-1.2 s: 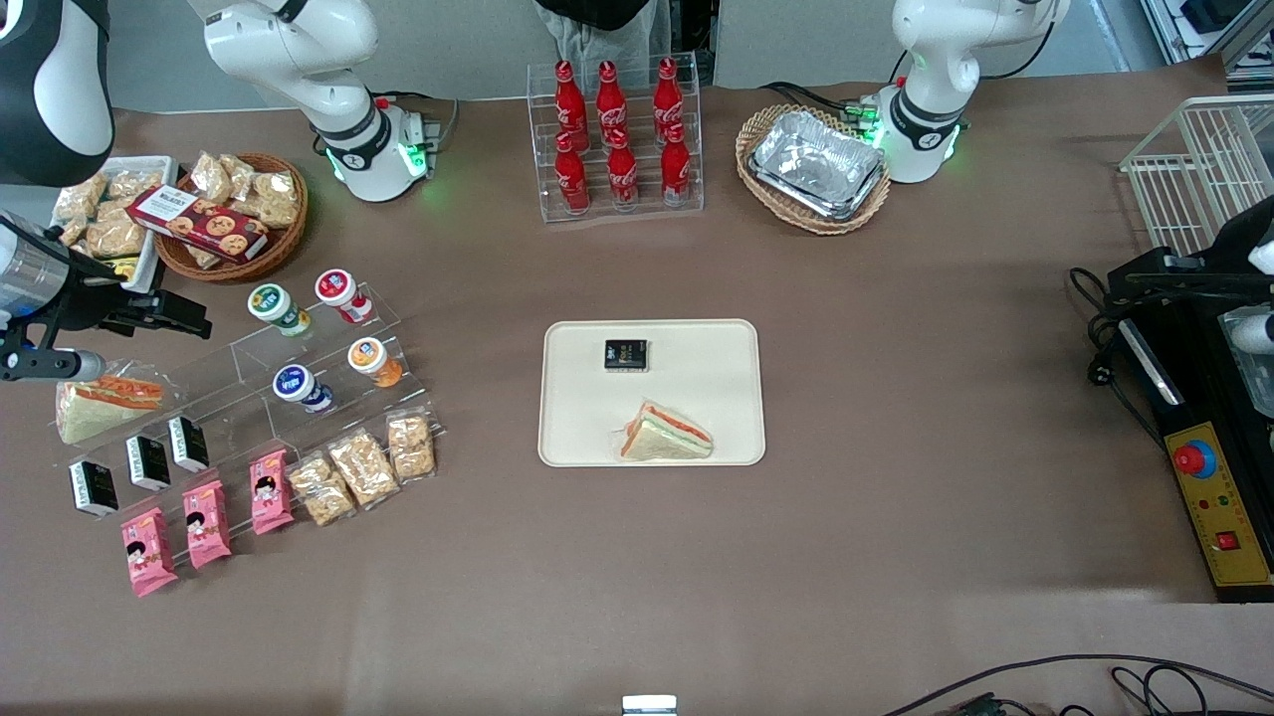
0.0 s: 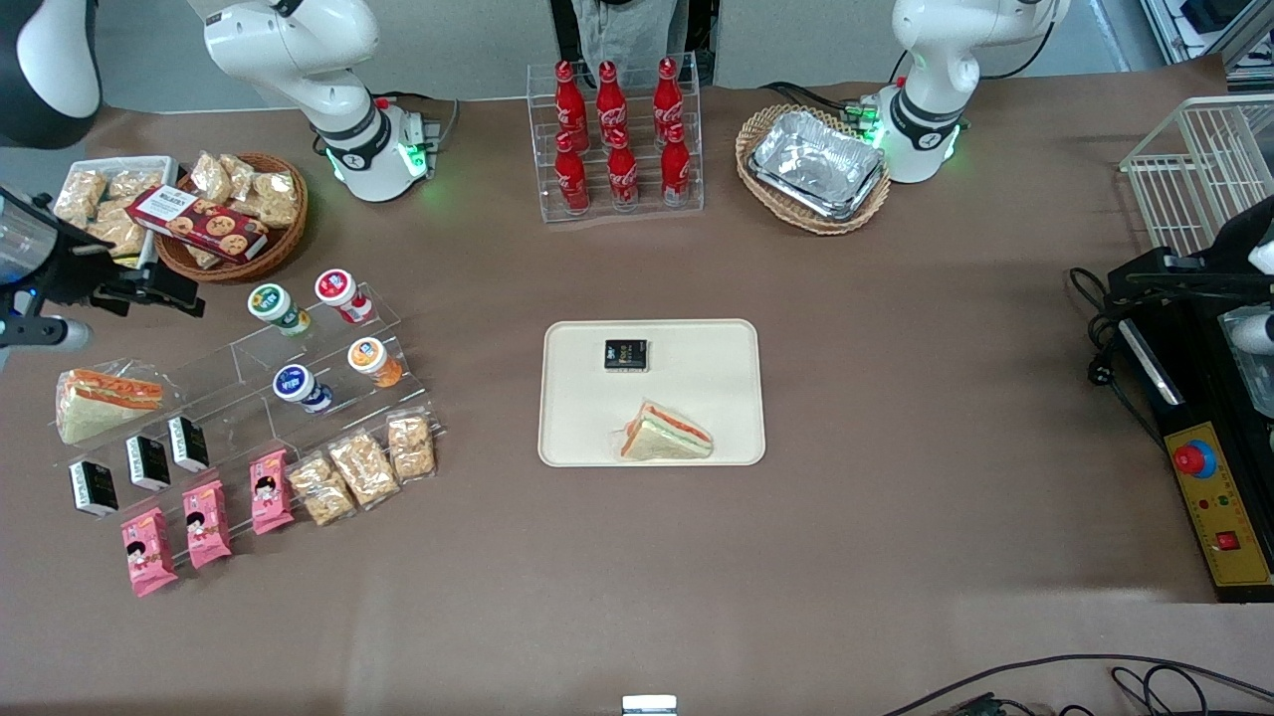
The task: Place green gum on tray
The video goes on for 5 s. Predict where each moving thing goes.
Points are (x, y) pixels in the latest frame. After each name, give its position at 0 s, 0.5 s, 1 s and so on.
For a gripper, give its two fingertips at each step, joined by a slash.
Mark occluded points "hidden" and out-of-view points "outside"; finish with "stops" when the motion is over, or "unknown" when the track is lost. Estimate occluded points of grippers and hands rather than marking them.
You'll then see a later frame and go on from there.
green-lidded gum bottle: (279, 308) (279, 308) (279, 308) (279, 308) (279, 308) (279, 308) (279, 308) (294, 298) (341, 268) (388, 238) (465, 237)
gripper: (134, 311)/(202, 311) (139, 277)/(205, 273) (158, 256)/(221, 250) (189, 291)/(247, 288) (227, 314)/(281, 312) (245, 314)/(296, 312) (255, 313)/(297, 312) (261, 314)/(294, 312) (178, 273)/(217, 270) (226, 219)/(274, 216) (463, 223)/(507, 225)

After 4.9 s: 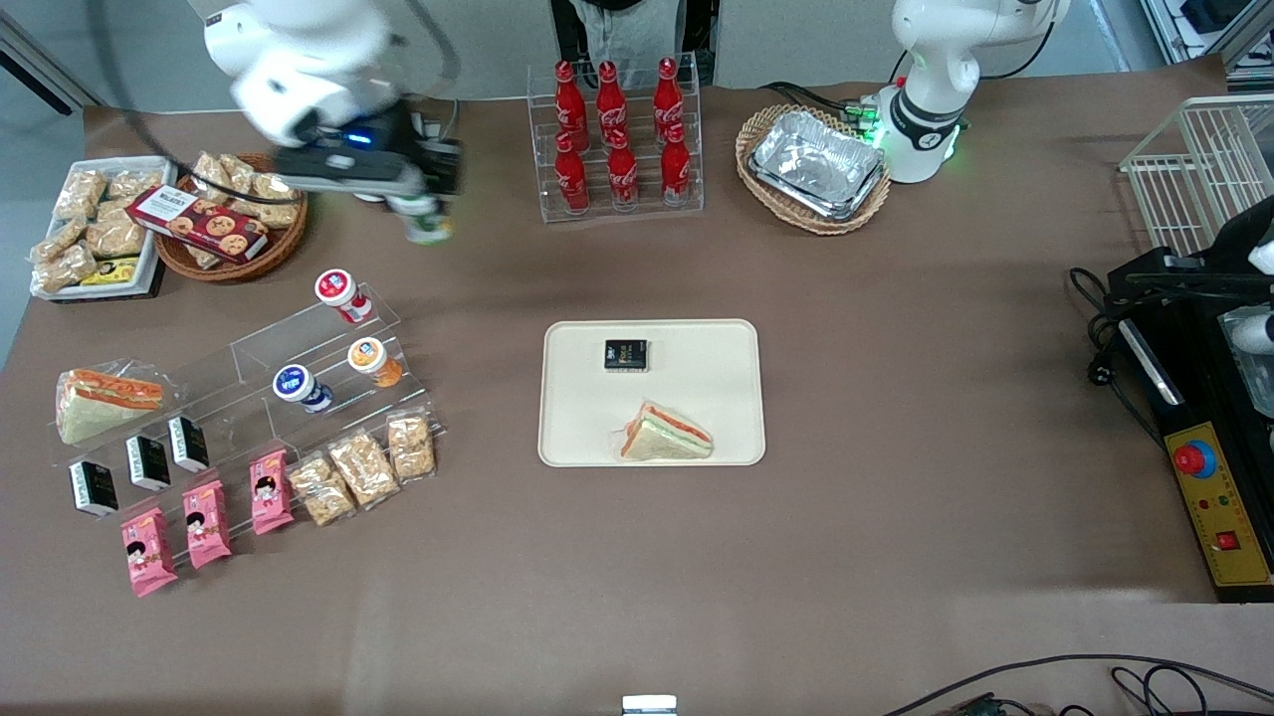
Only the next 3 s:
green-lidded gum bottle: (422, 217) (576, 288) hidden hidden hidden hidden (575, 336)
gripper: (402, 207)/(448, 209) (563, 282)/(601, 284) (598, 317)/(631, 320) (572, 336)/(603, 341) (563, 338)/(596, 344) (539, 347)/(589, 359) (403, 341)/(468, 345)

